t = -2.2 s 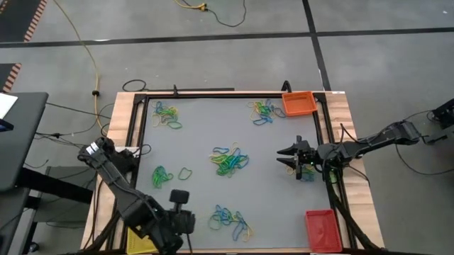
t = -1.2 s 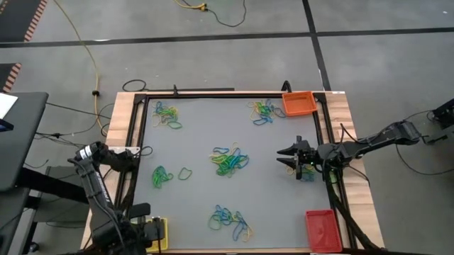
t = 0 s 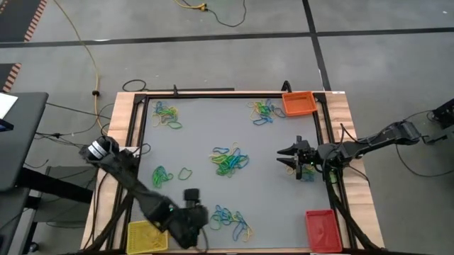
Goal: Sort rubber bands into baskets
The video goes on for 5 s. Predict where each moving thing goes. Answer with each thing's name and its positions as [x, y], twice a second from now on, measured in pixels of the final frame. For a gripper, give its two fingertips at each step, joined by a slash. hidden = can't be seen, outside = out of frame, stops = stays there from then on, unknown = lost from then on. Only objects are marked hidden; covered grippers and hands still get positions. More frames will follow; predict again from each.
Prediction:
robot's left gripper: [206, 210]/[206, 222] [225, 205]/[224, 216] [231, 210]/[230, 220] [236, 211]/[234, 222] [237, 216]/[236, 223] [237, 219]/[237, 222] [236, 217]/[236, 217] [232, 213]/[232, 213] [225, 208]/[225, 212] [234, 212]/[233, 218] [235, 218]/[233, 223]

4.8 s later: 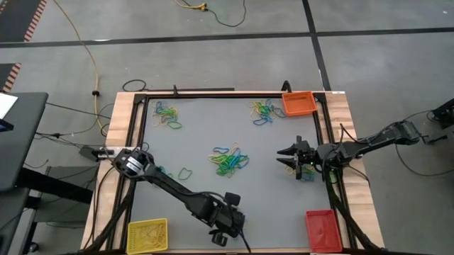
robot's left gripper: [237, 219]/[235, 224] [236, 214]/[235, 220] [237, 216]/[236, 221] [237, 215]/[237, 215] [211, 214]/[211, 214] [184, 239]/[184, 239] [178, 244]/[178, 244] [167, 219]/[167, 219] [151, 227]/[151, 227] [149, 235]/[149, 235] [155, 239]/[155, 241]

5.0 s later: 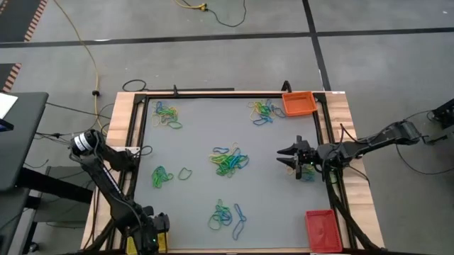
robot's left gripper: [155, 239]/[155, 241] [155, 226]/[157, 235] [182, 197]/[184, 207] [210, 178]/[213, 188] [227, 180]/[228, 189] [230, 180]/[230, 189] [231, 182]/[230, 191] stops
robot's right gripper: [276, 158]/[277, 152] [276, 158]/[277, 151] [277, 159]/[278, 153] [274, 158]/[274, 152] [266, 168]/[267, 161] [279, 161]/[282, 155] [288, 164]/[292, 158] [291, 168]/[296, 163] [292, 168]/[296, 163] [287, 166]/[287, 165] [280, 162]/[281, 161]

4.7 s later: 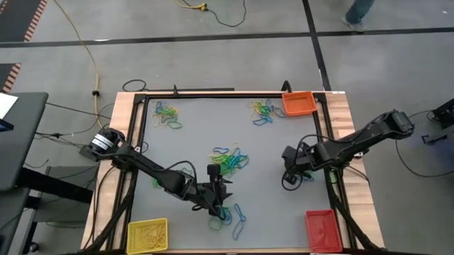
robot's right gripper: [286, 164]/[287, 164] [279, 158]/[280, 158] [284, 159]/[285, 156] [276, 165]/[278, 161] [274, 172]/[275, 167] [274, 179]/[276, 171] [272, 176]/[274, 169] [271, 173]/[271, 173] [269, 173]/[270, 172] [269, 174]/[271, 165] [270, 176]/[271, 169]

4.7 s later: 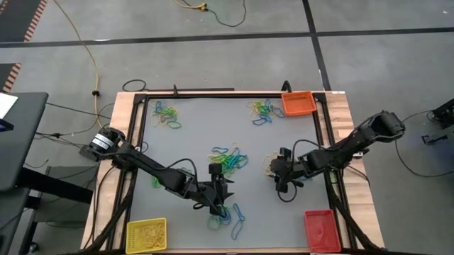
bunch of yellow rubber bands: [272, 165] [270, 167] [268, 169] stops
robot's left gripper: [234, 183]/[234, 192] [234, 183]/[234, 192] [233, 182]/[233, 192] [235, 182]/[235, 191] [243, 177]/[243, 187] [251, 163]/[252, 173] [256, 160]/[258, 170] [257, 167]/[258, 169] [256, 163]/[256, 163] [249, 154]/[249, 154] [203, 166]/[203, 166]
robot's right gripper: [269, 176]/[270, 166] [270, 175]/[271, 169] [266, 173]/[266, 173] [263, 172]/[263, 172] [266, 167]/[266, 167] [267, 166]/[267, 165] [268, 167]/[268, 167] [268, 167]/[268, 167] [274, 168]/[275, 162] [274, 171]/[276, 161] [274, 174]/[276, 165]

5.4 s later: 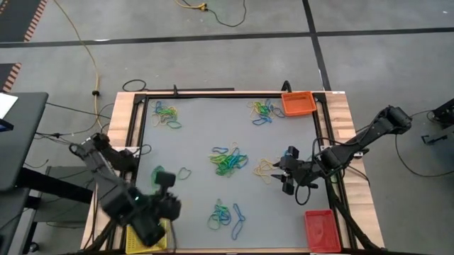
robot's left gripper: [177, 202]/[177, 202] [148, 231]/[148, 231] [143, 231]/[143, 231] [147, 232]/[147, 232] [147, 226]/[147, 230] [146, 229]/[146, 240] [175, 203]/[174, 214] [198, 155]/[199, 165] [208, 122]/[211, 132] [203, 99]/[207, 107] [195, 93]/[199, 99]

